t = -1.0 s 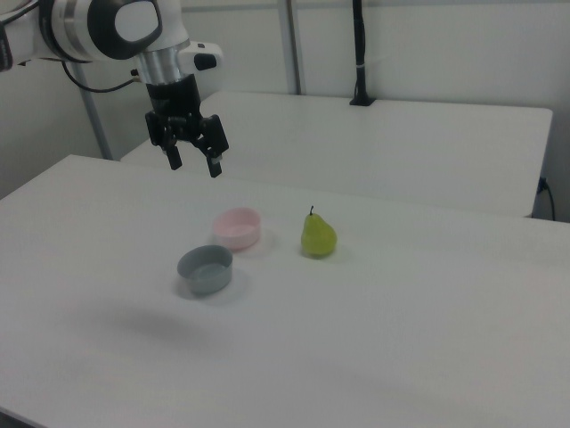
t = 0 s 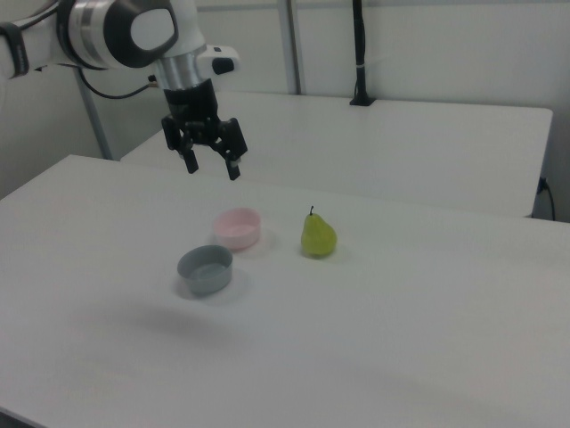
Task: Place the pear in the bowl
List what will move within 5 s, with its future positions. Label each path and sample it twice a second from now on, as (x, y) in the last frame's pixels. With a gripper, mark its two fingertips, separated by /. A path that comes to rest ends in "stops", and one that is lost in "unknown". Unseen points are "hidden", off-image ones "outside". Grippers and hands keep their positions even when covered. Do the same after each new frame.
green pear: (318, 235) (318, 235) (318, 235) (318, 235) (320, 235) (321, 234) (320, 220) (312, 204) (273, 185) (241, 194) (238, 204)
gripper: (236, 176)/(198, 170) (293, 195)/(257, 188) (327, 233)/(292, 225) (335, 240)/(302, 231) (337, 242)/(306, 233) (338, 237)/(310, 228) (335, 232)/(310, 225) (332, 203)/(306, 197) (288, 187)/(265, 179) (253, 195)/(231, 187) (247, 209)/(224, 202)

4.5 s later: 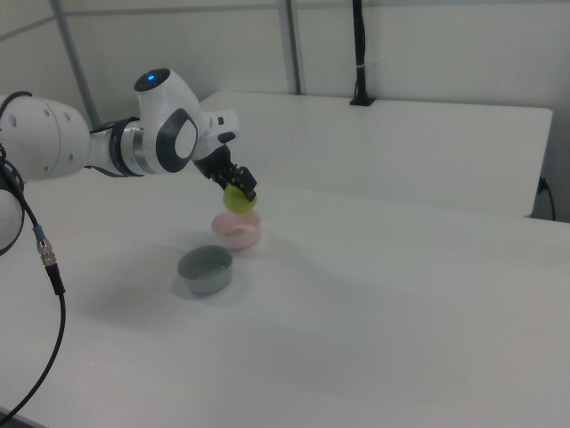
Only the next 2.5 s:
green pear: (239, 194) (238, 205) (237, 216) (237, 223) stops
gripper: (252, 196)/(230, 189) (247, 209)/(224, 202) (248, 209)/(222, 201) (249, 198)/(221, 190) (230, 174)/(202, 166) (192, 161)/(157, 156)

